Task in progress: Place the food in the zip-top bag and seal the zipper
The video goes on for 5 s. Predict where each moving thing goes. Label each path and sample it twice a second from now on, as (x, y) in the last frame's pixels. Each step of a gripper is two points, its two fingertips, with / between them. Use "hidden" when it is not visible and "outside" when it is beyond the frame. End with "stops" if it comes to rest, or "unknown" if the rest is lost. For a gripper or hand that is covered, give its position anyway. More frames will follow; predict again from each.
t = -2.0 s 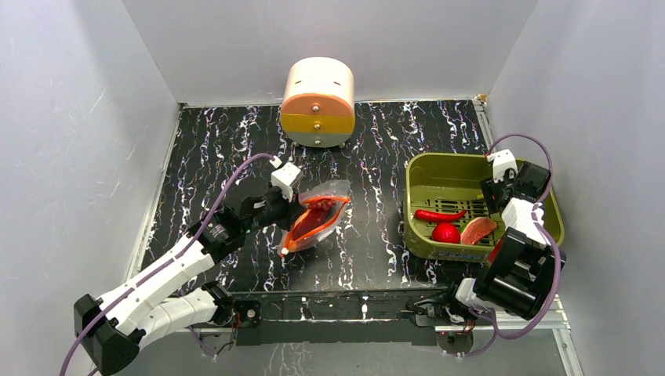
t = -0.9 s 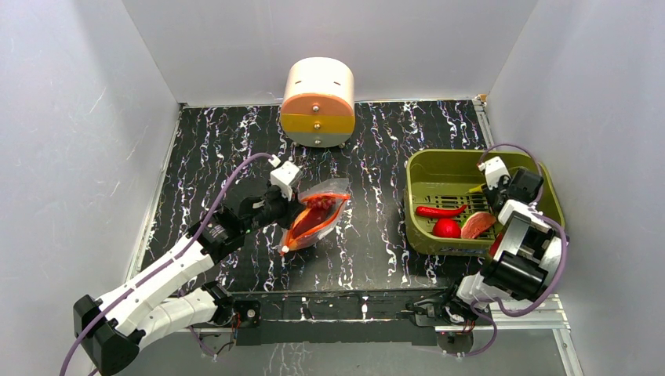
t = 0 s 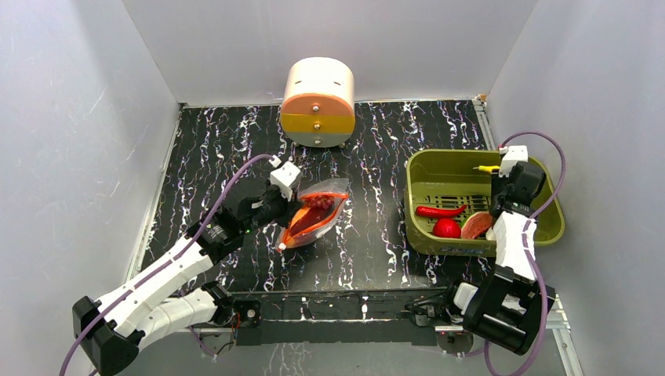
clear zip-top bag with orange zipper: (315, 213) (316, 212) (313, 206) (309, 199) (308, 200) (309, 203) (311, 207) stops
yellow banana: (496, 183) (484, 153) (446, 155) (408, 158) (360, 176) (337, 198) (335, 206) (332, 205) (330, 206) (328, 209) (334, 207)
robot's left gripper: (303, 202)/(303, 202) (305, 202)/(305, 202) (307, 197)/(307, 197) (303, 182)/(303, 182) (304, 181)/(304, 181) (307, 186)/(307, 186) (310, 194)/(310, 194) (316, 199)/(316, 199) (319, 201)/(319, 201) stops
robot's right gripper: (501, 193)/(510, 193) (484, 156)/(493, 157) (439, 154)/(446, 157) (403, 162)/(408, 165) (343, 185)/(348, 186) (333, 215)/(338, 218) (332, 214)/(338, 217) (328, 214)/(333, 218) (327, 215)/(333, 219) (327, 217)/(332, 220) (336, 214)/(342, 217)

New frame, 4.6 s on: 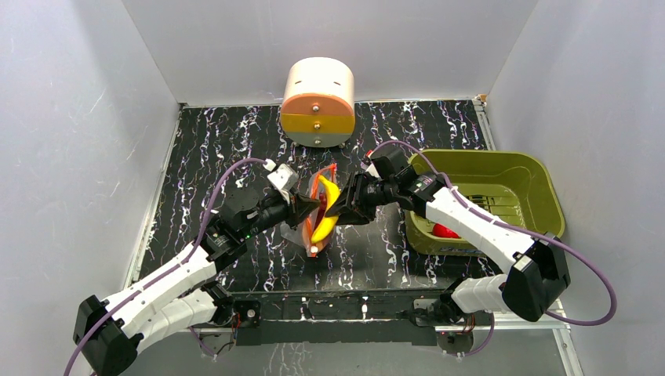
yellow banana: (327, 209) (335, 207) (343, 205) (339, 212) (335, 218) (328, 217) (322, 216) (322, 213) (319, 212) (320, 218) (380, 242)
robot's right gripper: (327, 216)/(332, 221) (334, 215)/(339, 218) (342, 214)/(348, 216) (341, 222)/(348, 223) (343, 221)/(350, 222) (330, 223)/(337, 224) (324, 216)/(329, 219) (323, 221)/(328, 222) (321, 212)/(331, 215) (320, 212)/(323, 213) (319, 203)/(321, 204)

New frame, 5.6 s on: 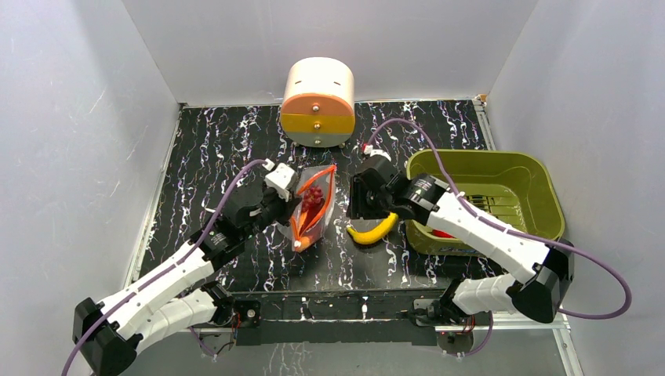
clear zip-top bag with orange zipper: (309, 207) (299, 211) (290, 213) (282, 214) (280, 215) (289, 213) (297, 212) (305, 211) stops
yellow banana: (374, 232) (375, 231) (375, 231) (374, 231) (373, 230) (362, 210) (349, 189) (324, 201) (321, 196) (326, 200) (325, 202)
bunch of red grapes: (312, 197) (301, 202) (293, 206) (286, 209) (285, 209) (292, 208) (299, 210) (306, 209) (310, 213) (314, 210) (316, 211)
orange papaya slice: (306, 220) (291, 222) (282, 224) (274, 226) (273, 227) (283, 227) (292, 228) (302, 227) (306, 227) (312, 225) (314, 228)
robot's left gripper: (300, 196)/(300, 196) (284, 195)/(284, 195) (271, 196)/(271, 196) (265, 195)/(265, 195) (268, 197)/(268, 197) (279, 196)/(279, 196) (290, 192)/(290, 192) (301, 190)/(301, 190) (305, 191)/(305, 191) (309, 191)/(309, 191) (312, 191)/(312, 191)
robot's right gripper: (348, 214)/(358, 213) (348, 218)/(364, 215) (345, 224)/(354, 219) (346, 229)/(351, 225) (346, 225)/(348, 224) (338, 190)/(340, 190) (333, 170)/(335, 169) (314, 177)/(315, 177) (315, 178)/(315, 178) (320, 187)/(321, 186) (316, 197)/(317, 195)

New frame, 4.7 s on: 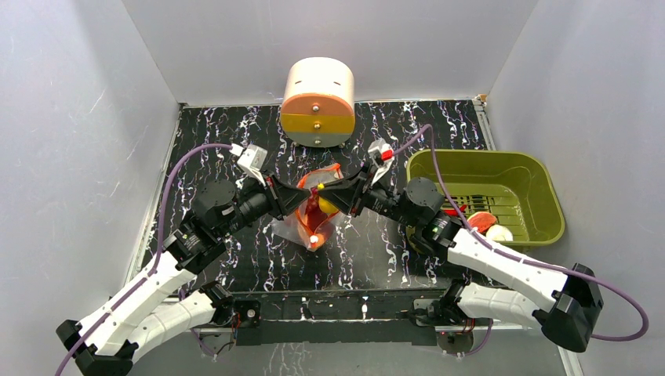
yellow banana: (328, 201) (324, 203) (324, 209) (322, 211) (318, 211) (316, 213) (318, 205) (322, 198) (319, 200) stops
red chili pepper: (441, 212) (441, 212) (441, 212) hidden hidden (441, 212) (439, 208) (437, 198) (437, 190) (440, 183) (442, 177)
olive green plastic bin: (484, 201) (484, 201) (484, 201) (484, 201) (484, 201) (484, 201) (480, 200) (474, 196) (471, 195) (472, 192) (472, 187)
round red tomato: hidden hidden hidden hidden hidden (447, 230) (443, 225) (435, 214) (429, 203) (430, 194) (429, 184)
watermelon slice: (477, 226) (477, 226) (477, 226) hidden hidden (477, 226) (474, 224) (465, 220) (458, 216) (456, 212) (455, 206)
bunch of red grapes: (315, 209) (316, 212) hidden hidden (312, 209) (315, 212) (318, 197) (320, 187) stops
robot's right gripper: (320, 188)/(321, 187) (316, 197)/(317, 195) (320, 197)/(323, 190) (325, 186)/(335, 177) (348, 183)/(365, 180) (391, 170)/(406, 172) (402, 183)/(414, 186) (402, 175)/(405, 176) (406, 158)/(409, 161) (417, 140)/(420, 144) (430, 130)/(432, 138)

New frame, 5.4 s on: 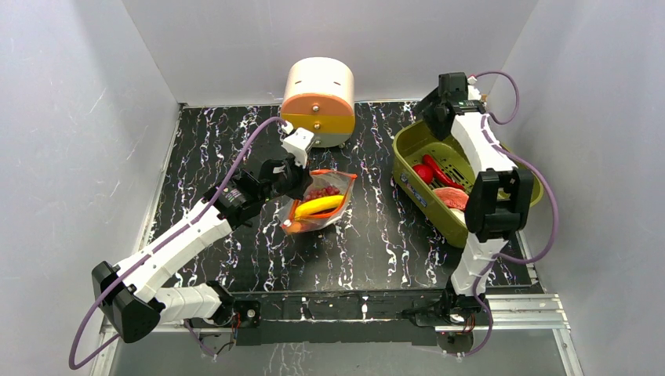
white garlic bulb: (458, 216) (458, 216) (458, 216) (455, 217) (446, 218) (437, 215) stops
robot's right gripper: (417, 114)/(431, 129) (409, 118)/(425, 121) (393, 161)/(410, 155) (401, 170)/(407, 168) (403, 161)/(407, 161) (404, 149)/(409, 151) (398, 139)/(417, 143) (438, 140)/(450, 143) (444, 156)/(454, 157) (438, 157)/(448, 157) (438, 166)/(443, 166)

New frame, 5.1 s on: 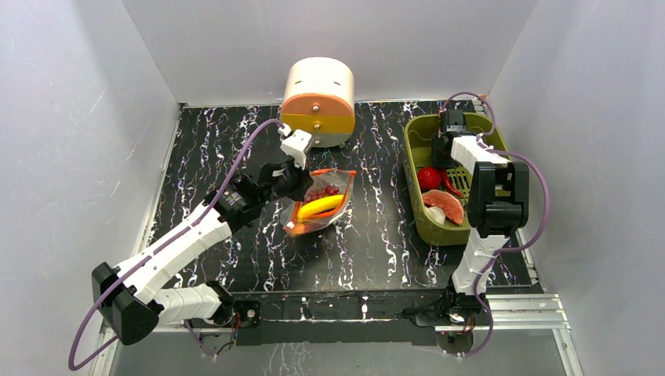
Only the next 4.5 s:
clear zip-top bag with orange zipper: (319, 201) (318, 204) (315, 206) (313, 214) (316, 221) (323, 223) (326, 227) (329, 227) (327, 229) (321, 232)
yellow banana: (320, 206) (319, 207) (318, 210) (315, 217) (319, 224) (325, 229) (330, 234) (331, 236) (332, 235) (334, 232)
red chili pepper: (447, 177) (448, 173) (451, 154) (426, 141) (396, 158) (368, 181) (339, 213) (336, 222) (332, 233) (327, 242)
bunch of red grapes: (322, 193) (322, 195) (321, 197) (317, 204) (321, 212) (328, 217) (330, 222) stops
orange papaya slice: (314, 217) (313, 218) (311, 221) (309, 231) (312, 239) (317, 242) (322, 247) (327, 249) (327, 251) (321, 253)
robot's left gripper: (312, 180)/(312, 180) (309, 181)/(309, 181) (309, 183)/(309, 183) (304, 193)/(304, 193) (312, 199)/(312, 199) (322, 204)/(322, 204) (326, 206)/(326, 206) (330, 210)/(330, 210) (331, 210)/(331, 210) (323, 209)/(323, 209)
robot's right gripper: (438, 167)/(444, 167) (442, 162)/(447, 162) (442, 132)/(448, 132) (414, 130)/(420, 129) (386, 158)/(390, 154) (357, 188)/(358, 182) (325, 228)/(324, 221) (333, 232)/(332, 226) (341, 232)/(340, 217) (338, 220)/(342, 203)

